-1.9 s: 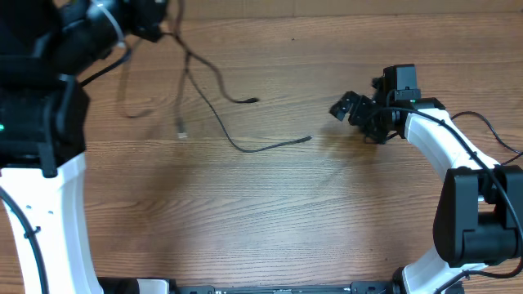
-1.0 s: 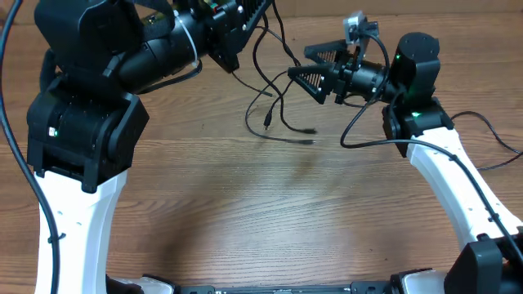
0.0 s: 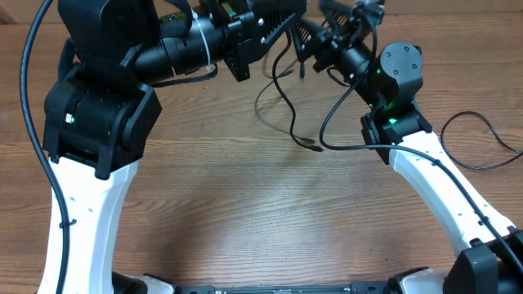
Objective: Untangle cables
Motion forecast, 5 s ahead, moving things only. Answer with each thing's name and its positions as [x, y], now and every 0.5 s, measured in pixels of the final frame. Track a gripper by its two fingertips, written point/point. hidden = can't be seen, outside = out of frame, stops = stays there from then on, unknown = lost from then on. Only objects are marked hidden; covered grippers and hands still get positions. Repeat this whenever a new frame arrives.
thick black cable: [288, 72] [267, 64] [245, 55] [216, 47] [175, 47] [210, 62] [208, 75] [203, 80] [200, 83] [200, 84] [207, 84]
thin black USB cable: [284, 80] [307, 81] [330, 81] [351, 82] [351, 82] [351, 82] [355, 83] [363, 85] [393, 77] [441, 59] [465, 52]
robot's left gripper: [299, 3]/[299, 3] [302, 11]/[302, 11] outside outside outside [187, 8]/[187, 8] [176, 28]/[176, 28] [176, 32]/[176, 32] [176, 37]/[176, 37] [176, 37]/[176, 37] [182, 33]/[182, 33]
robot's right gripper: [294, 11]/[325, 1] outside/[380, 14] [396, 33]/[427, 62] [354, 62]/[389, 78] [336, 96]/[372, 104] [346, 80]/[382, 89] [353, 84]/[383, 102] [376, 90]/[389, 97] [441, 75]/[441, 75] [500, 12]/[500, 12] [462, 29]/[491, 46]

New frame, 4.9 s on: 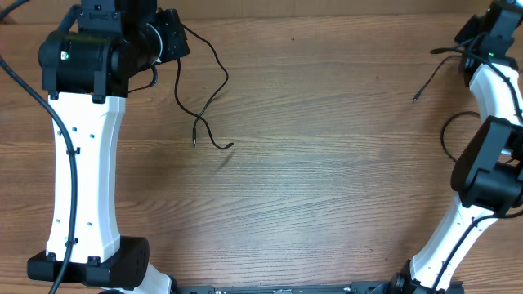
thick black cable: [200, 85] [225, 83] [312, 75] [357, 75] [370, 79] [376, 85] [381, 90] stops
robot's left gripper: [178, 38]/[178, 38] [222, 14]/[222, 14] [331, 6]/[331, 6] [354, 30]/[354, 30] [366, 58]/[367, 58] [327, 85]/[361, 75] [232, 53]/[276, 44] [137, 71]/[192, 55] [63, 95]/[120, 65] [26, 222]/[69, 175] [72, 249]/[113, 209]
robot's right gripper: [480, 27]/[490, 33] outside/[509, 5] outside outside outside outside outside outside [488, 38]/outside [476, 40]/outside [465, 42]/outside

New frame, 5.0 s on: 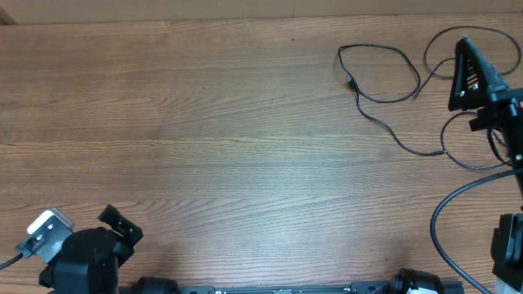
robot's left gripper: [72, 249]/[113, 209] [66, 266]/[102, 221] outside/[85, 269] [56, 286]/[79, 253] [80, 206]/[118, 183] [125, 181]/[167, 171] [132, 179]/[174, 171] [132, 179]/[174, 171] [127, 179]/[169, 169] [118, 181]/[160, 169] [118, 181]/[160, 169]
robot's right gripper: [465, 42]/outside [456, 48]/outside [455, 50]/outside [459, 60]/outside [464, 73]/outside [471, 93]/outside [471, 93]/outside [472, 96]/outside [469, 109]/outside [463, 125]/outside [465, 127]/outside

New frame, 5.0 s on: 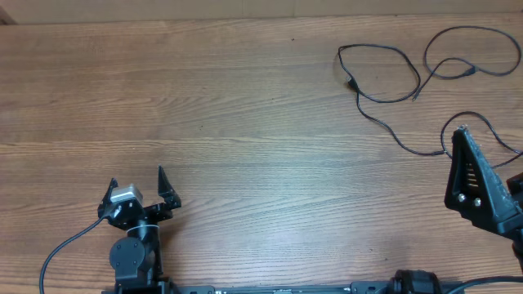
robot's left gripper: [118, 181]/[160, 169] [129, 176]/[173, 172] stops
robot's right gripper: [465, 127]/outside [466, 127]/outside [475, 143]/outside outside outside outside outside outside outside [446, 188]/[502, 171] [401, 155]/[436, 152]

